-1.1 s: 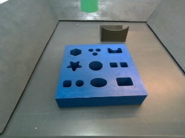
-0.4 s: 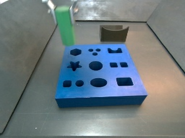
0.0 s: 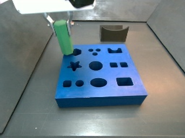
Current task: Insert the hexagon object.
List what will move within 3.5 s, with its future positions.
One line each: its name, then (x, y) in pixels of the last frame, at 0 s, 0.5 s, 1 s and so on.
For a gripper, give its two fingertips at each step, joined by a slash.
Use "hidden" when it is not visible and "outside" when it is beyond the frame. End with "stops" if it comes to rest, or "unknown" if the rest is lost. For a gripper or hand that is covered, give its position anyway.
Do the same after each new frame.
green hexagonal peg: (64, 37) (65, 39) (73, 39) (72, 40) (71, 42) (72, 44) (72, 46) (73, 50)
blue board with shaped holes: (99, 76) (99, 76) (99, 76) (98, 75) (97, 74) (96, 75) (95, 77) (95, 78)
robot gripper: (55, 36)/(70, 35) (57, 38)/(71, 38) (65, 37)/(79, 37) (64, 39)/(78, 39) (64, 42)/(77, 41) (65, 44)/(78, 44) (65, 46)/(78, 46) (66, 50)/(79, 50)

